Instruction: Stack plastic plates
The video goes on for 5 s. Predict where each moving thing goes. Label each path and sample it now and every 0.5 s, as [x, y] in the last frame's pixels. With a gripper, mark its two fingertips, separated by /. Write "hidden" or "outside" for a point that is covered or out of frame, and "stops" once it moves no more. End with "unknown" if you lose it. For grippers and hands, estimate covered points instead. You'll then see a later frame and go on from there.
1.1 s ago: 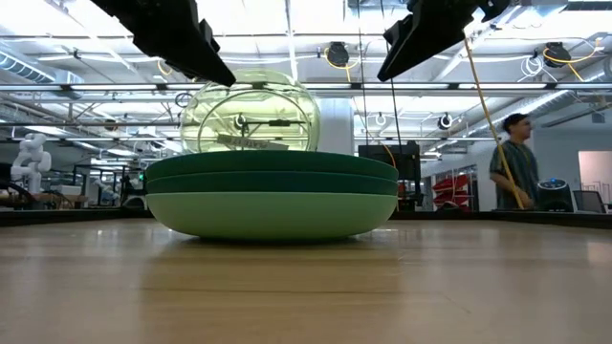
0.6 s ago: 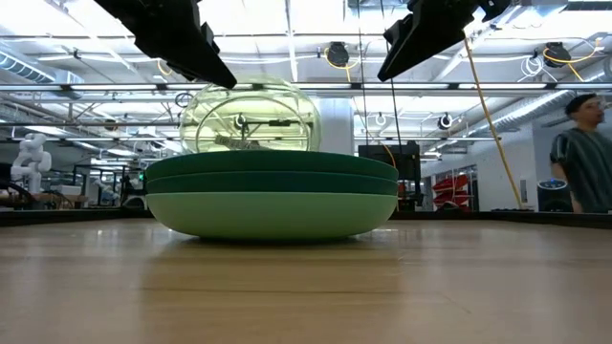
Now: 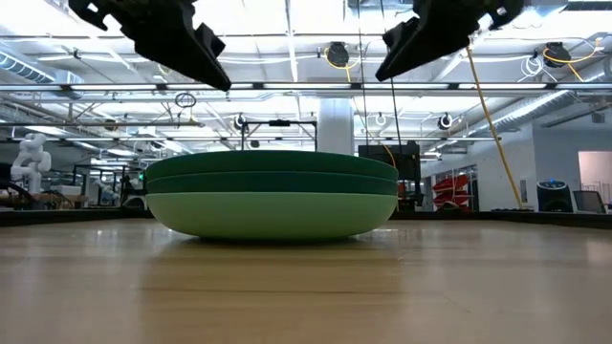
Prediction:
robot's left gripper: [228, 88]/[223, 85] [206, 49]/[201, 46] [169, 49]/[165, 46] [143, 57]/[138, 53] [147, 64]/[143, 61] [155, 75]/[152, 72] [157, 81]/[155, 78] stops
robot's right gripper: [388, 73]/[378, 78] [432, 82]/[422, 87] [476, 79]/[464, 84] [503, 69]/[491, 76] [488, 84]/[478, 88] [468, 98]/[466, 106] stops

